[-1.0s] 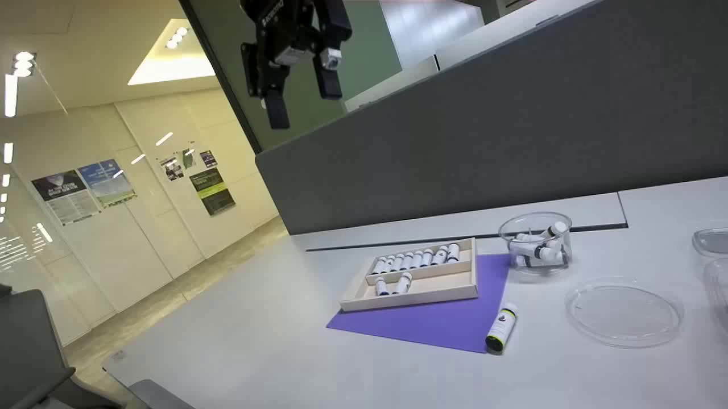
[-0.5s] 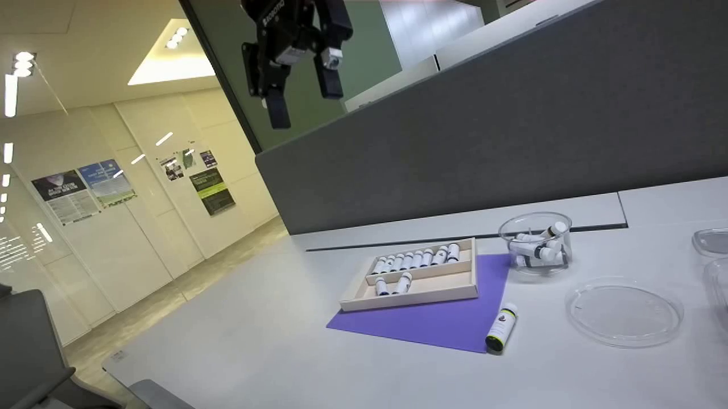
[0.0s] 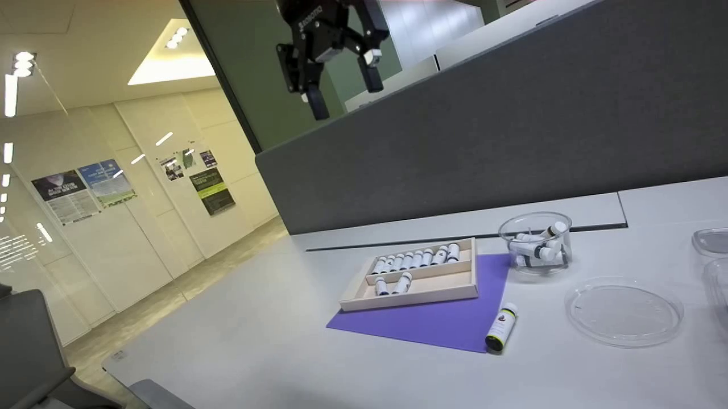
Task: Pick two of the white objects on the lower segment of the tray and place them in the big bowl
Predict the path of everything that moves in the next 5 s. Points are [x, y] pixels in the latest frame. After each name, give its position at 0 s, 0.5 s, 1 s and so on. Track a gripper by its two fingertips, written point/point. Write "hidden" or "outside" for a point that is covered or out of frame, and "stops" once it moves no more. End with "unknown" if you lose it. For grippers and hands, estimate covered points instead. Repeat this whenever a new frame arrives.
small white bottle: [381, 287] [381, 287] [381, 287] [381, 287] [381, 287] [381, 287] [382, 287] [383, 280] [383, 263] [407, 234] [456, 224]
small white bottle: [403, 284] [403, 284] [403, 284] [403, 284] [403, 284] [403, 284] [401, 284] [395, 278] [395, 260] [418, 232] [469, 221]
gripper: [378, 91]/[328, 117] [401, 139]/[358, 158] [388, 182]/[351, 196] [390, 179]/[354, 192] [396, 225]/[361, 234] [403, 276]/[367, 280] [407, 290]/[373, 292] [402, 294]/[384, 295] [397, 286]/[397, 286] [422, 255]/[422, 255] [476, 247]/[476, 247]

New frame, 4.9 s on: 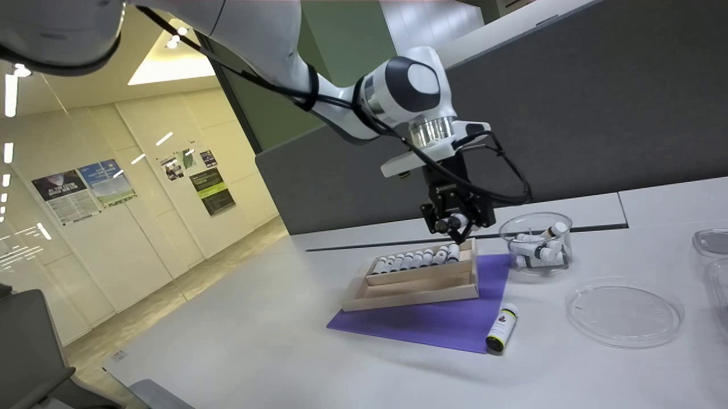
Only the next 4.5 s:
small white bottle: [445, 224] [537, 226] [638, 239] hidden hidden hidden hidden hidden hidden hidden
small white bottle: [457, 222] [556, 221] [664, 231] hidden hidden hidden hidden hidden hidden hidden
gripper: [466, 248]/[466, 248] [564, 258]/[564, 258] outside outside outside outside outside outside outside outside

